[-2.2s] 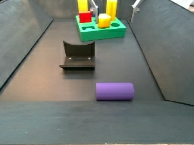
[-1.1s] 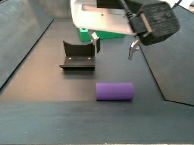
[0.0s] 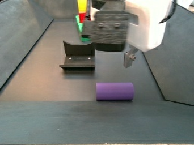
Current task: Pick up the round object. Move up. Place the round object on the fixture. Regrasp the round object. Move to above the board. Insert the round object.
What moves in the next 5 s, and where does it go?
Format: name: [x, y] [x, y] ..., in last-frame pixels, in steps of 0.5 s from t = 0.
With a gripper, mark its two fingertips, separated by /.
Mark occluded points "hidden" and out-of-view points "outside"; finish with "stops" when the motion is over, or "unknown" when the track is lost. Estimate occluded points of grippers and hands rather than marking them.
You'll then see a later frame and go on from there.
purple cylinder: [115, 91] [115, 91] [115, 91] [115, 91] [115, 89] [115, 86] [115, 83] [114, 81] [115, 73] [117, 58] [121, 40]
gripper: [107, 51]/[126, 64] [109, 51]/[123, 67] [107, 66]/[115, 86] [106, 74]/[110, 94] [105, 79]/[106, 98] [105, 83]/[106, 92] [105, 82]/[106, 90] [104, 81]/[105, 89] [104, 71]/[105, 79] [104, 60]/[105, 68] [106, 41]/[107, 48]

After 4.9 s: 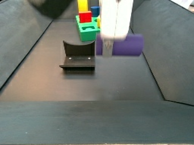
purple cylinder: [119, 45] [112, 27] [100, 21] [92, 18] [84, 14] [80, 16] [79, 20] [78, 25] [78, 38] [77, 48] [76, 50]
gripper: [106, 45]/[107, 53] [100, 31]/[103, 37] [87, 20]/[92, 25] [84, 19]/[92, 23] [78, 19]/[89, 22] [69, 19]/[82, 21] [70, 19]/[83, 19] [72, 26]/[84, 25] [74, 45]/[84, 44] [73, 58]/[83, 57] [67, 58]/[89, 57]

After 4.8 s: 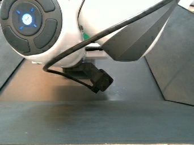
gripper: [73, 58]/[83, 57] [65, 50]/[88, 50] [62, 34]/[87, 33] [62, 14]/[88, 12] [64, 5]/[89, 3] [63, 6]/[89, 4] [63, 6]/[89, 4] [64, 5]/[90, 4] [63, 4]/[91, 2] [63, 5]/[91, 3] [67, 24]/[92, 21]

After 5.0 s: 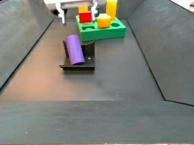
purple cylinder: [75, 50] [76, 50] [77, 50] [76, 49] [73, 40] [66, 22] [60, 5] hidden hidden hidden hidden
gripper: [67, 24]/[92, 21] [69, 40]/[92, 38] [69, 49]/[91, 48] [73, 49]/[87, 48] [69, 39]/[80, 38] [61, 19]/[74, 20] outside outside outside outside outside

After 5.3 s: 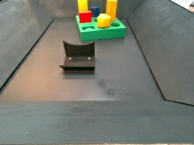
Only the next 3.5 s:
purple cylinder: hidden hidden [99, 1] [100, 2] [100, 6] [100, 10] [99, 13] [98, 16]
gripper: outside outside outside outside [97, 1]/[104, 2] [97, 7]/[103, 8] [96, 11]/[102, 12] [96, 13]/[102, 15]

